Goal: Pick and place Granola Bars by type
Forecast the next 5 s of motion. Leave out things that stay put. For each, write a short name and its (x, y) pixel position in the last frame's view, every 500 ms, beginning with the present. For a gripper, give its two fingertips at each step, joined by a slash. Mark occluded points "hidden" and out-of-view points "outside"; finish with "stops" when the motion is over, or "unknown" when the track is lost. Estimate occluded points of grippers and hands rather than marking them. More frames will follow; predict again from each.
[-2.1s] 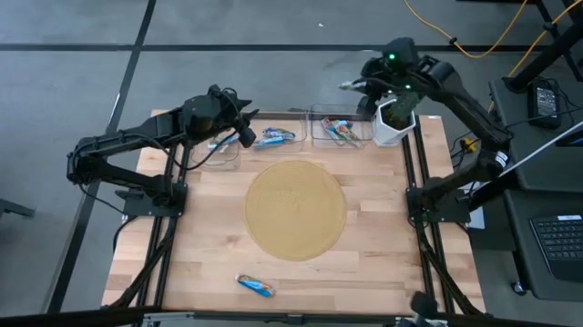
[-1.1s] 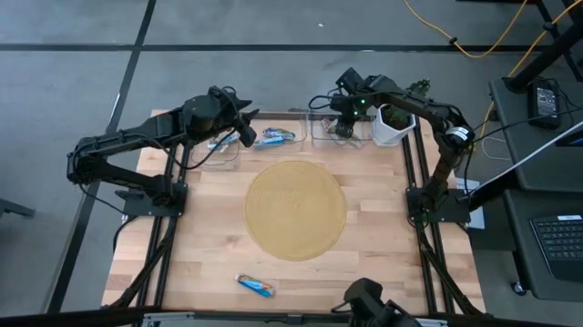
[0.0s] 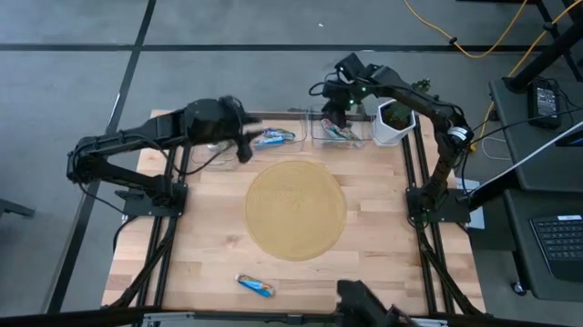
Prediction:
blue and orange granola bar: (255, 285) (255, 285) (255, 285) (255, 285) (255, 286) (255, 286) (264, 279) (265, 240) (260, 195) (273, 181) (293, 172)
robot's left gripper: (261, 122)/(265, 130) (242, 191)/(240, 200) (224, 229)/(218, 237) (235, 247)/(229, 257) (245, 267)/(239, 282) (248, 272)/(245, 286) (251, 283)/(251, 284) (267, 233)/(267, 233) (252, 196)/(252, 197) (271, 174)/(272, 174) (282, 169)/(282, 169)
robot's right gripper: (321, 118)/(322, 112) (304, 126)/(303, 120) (296, 144)/(296, 140) (310, 166)/(310, 164) (331, 168)/(330, 167) (331, 171)/(331, 170) (331, 171)/(330, 169) (330, 169)/(330, 168) (326, 168)/(325, 165) (312, 166)/(310, 144) (294, 165)/(292, 141)

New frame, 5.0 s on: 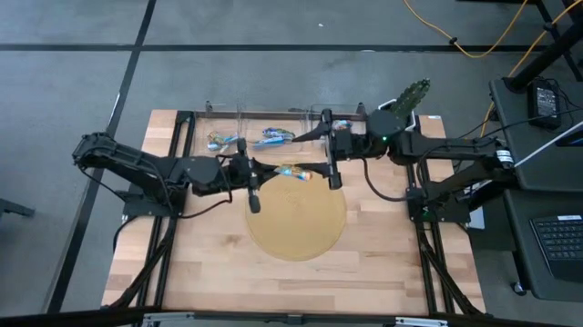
blue and orange granola bar: (293, 172) (295, 172) (294, 169) (293, 163) (294, 158) (297, 159) (300, 161) (300, 162) (299, 165) (293, 157) (285, 148)
robot's left gripper: (282, 169)/(282, 169) (282, 168)/(282, 168) (283, 162)/(283, 163) (283, 155)/(283, 155) (284, 152)/(284, 152) (290, 154)/(290, 154) (290, 154)/(291, 155) (291, 157)/(291, 159) (270, 164)/(272, 171) (247, 149)/(249, 156) (251, 143)/(254, 151)
robot's right gripper: (294, 165)/(292, 141) (310, 161)/(307, 140) (315, 177)/(309, 156) (309, 179)/(303, 158) (307, 175)/(303, 154) (306, 174)/(303, 153) (306, 171)/(304, 158) (305, 167)/(304, 163) (305, 167)/(305, 164) (300, 158)/(300, 155) (289, 150)/(288, 147)

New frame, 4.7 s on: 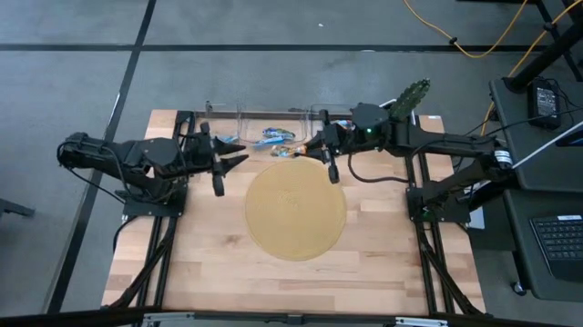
blue and orange granola bar: (289, 151) (283, 146) (283, 146) (283, 146) (283, 144) (278, 134) (247, 119) (230, 119) (223, 126) stops
robot's left gripper: (246, 148)/(249, 155) (255, 139)/(259, 150) (279, 141)/(282, 157) (287, 142)/(288, 149) (287, 145)/(287, 146) (284, 132)/(284, 133) (247, 111)/(247, 112) (217, 119)/(218, 119) (220, 129)/(221, 130) (217, 132)/(224, 137) (223, 127)/(228, 133)
robot's right gripper: (296, 153)/(295, 151) (289, 148)/(289, 146) (289, 148)/(288, 146) (289, 148)/(288, 145) (291, 154)/(290, 151) (302, 164)/(298, 152) (308, 166)/(305, 153) (308, 166)/(305, 153) (311, 169)/(308, 156) (313, 171)/(310, 159) (318, 174)/(314, 162)

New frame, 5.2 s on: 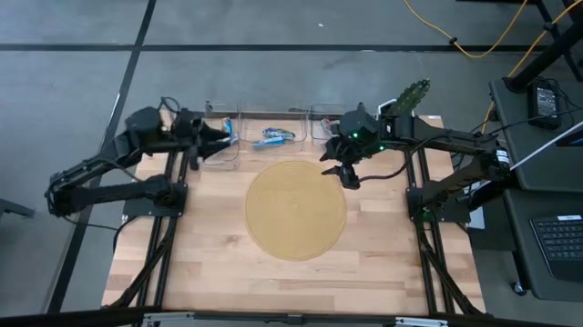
robot's left gripper: (230, 135)/(231, 143) (252, 185)/(249, 192) (233, 179)/(233, 179) (228, 173)/(228, 173) stops
robot's right gripper: (322, 174)/(320, 162) (340, 171)/(340, 160) (357, 176)/(357, 175) (360, 179)/(360, 179) (366, 175)/(366, 175) (368, 177)/(368, 177) (365, 183)/(365, 183) (365, 184)/(365, 182) (365, 185)/(365, 183) (366, 192)/(366, 190) (366, 192)/(366, 190)

